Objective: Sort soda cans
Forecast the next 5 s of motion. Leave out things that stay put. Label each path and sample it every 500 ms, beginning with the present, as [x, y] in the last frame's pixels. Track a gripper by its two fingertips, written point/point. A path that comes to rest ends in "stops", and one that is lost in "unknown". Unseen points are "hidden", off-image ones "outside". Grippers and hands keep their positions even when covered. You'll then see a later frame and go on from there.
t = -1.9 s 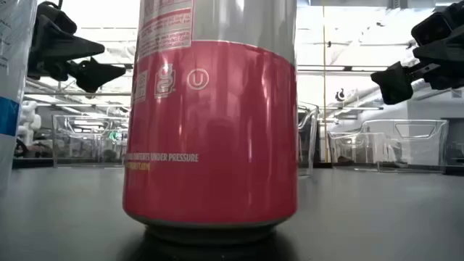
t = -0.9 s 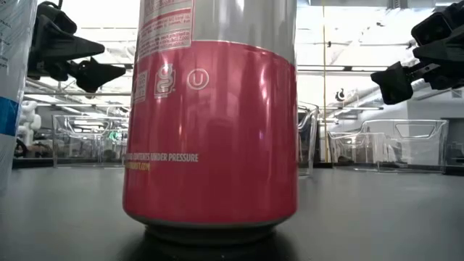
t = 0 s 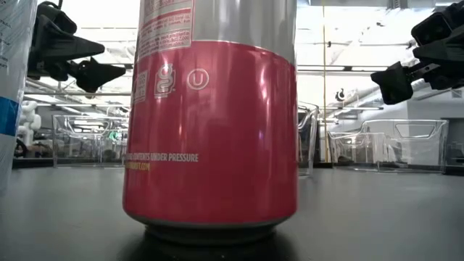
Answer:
left gripper: [104, 49]/[126, 70] [104, 49]/[126, 70] [104, 49]/[126, 70] [106, 38]/[127, 68] [108, 28]/[128, 66] [113, 29]/[127, 70] [116, 28]/[127, 71] [117, 24]/[124, 62] [122, 17]/[120, 41] [121, 45]/[121, 54] [119, 87]/[136, 89]

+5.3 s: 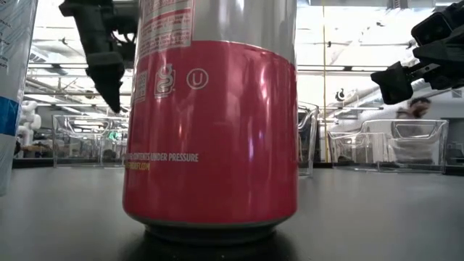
clear plastic bin: [106, 141] [106, 141] [103, 136] [98, 124] [111, 120] [133, 123] [137, 129] [140, 133] stops
clear plastic bin: [270, 138] [270, 138] [270, 138] [270, 138] [277, 138] [288, 137] [290, 137] stops
left gripper: [117, 113]/[145, 110] [119, 138]/[144, 135] [119, 133]/[130, 132] [125, 117]/[132, 117] [151, 112]/[158, 112] [182, 117]/[190, 117] [185, 120]/[199, 120] [185, 116]/[204, 116] [169, 74]/[188, 77] [143, 29]/[155, 41] [120, 10]/[128, 29]

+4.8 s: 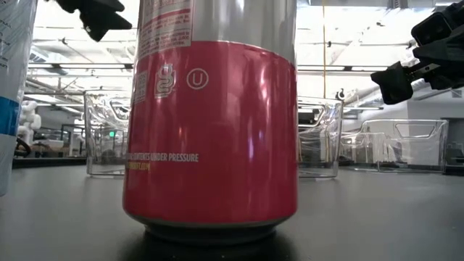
left gripper: [125, 8]/[133, 27] [113, 12]/[122, 31] [101, 17]/[111, 35] [94, 20]/[104, 38] stops
right gripper: [413, 51]/[370, 76] [413, 51]/[370, 76] [413, 51]/[370, 76] [405, 57]/[367, 78] [383, 63]/[359, 82] [363, 55]/[353, 78] [358, 47]/[348, 65] [358, 52]/[341, 52] [357, 73]/[334, 64] [354, 121]/[328, 112] [351, 143]/[333, 136]

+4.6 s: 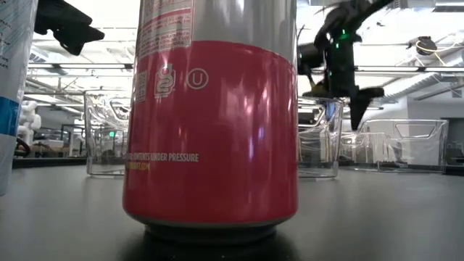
clear plastic bin: [140, 133] [140, 133] [140, 133] [137, 133] [122, 133] [109, 133] stops
clear plastic bin: [291, 137] [291, 137] [291, 137] [286, 137] [264, 137] hidden hidden hidden hidden hidden hidden
clear plastic bin: [389, 146] [386, 146] [384, 143] [386, 135] [373, 135] [361, 137] stops
right gripper: [354, 130]/[326, 122] [350, 146]/[334, 140] [343, 156]/[338, 152] [327, 148]/[323, 144] [312, 152]/[308, 148] [307, 150]/[302, 147] [313, 146]/[305, 146] [314, 125]/[303, 125] [318, 71]/[310, 66] [334, 43]/[328, 36] outside

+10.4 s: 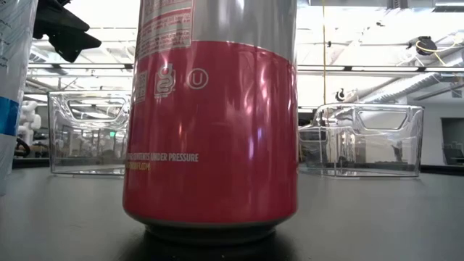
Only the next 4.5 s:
pink and white soda can: hidden hidden hidden hidden hidden hidden hidden [453, 0] [422, 25] [346, 68]

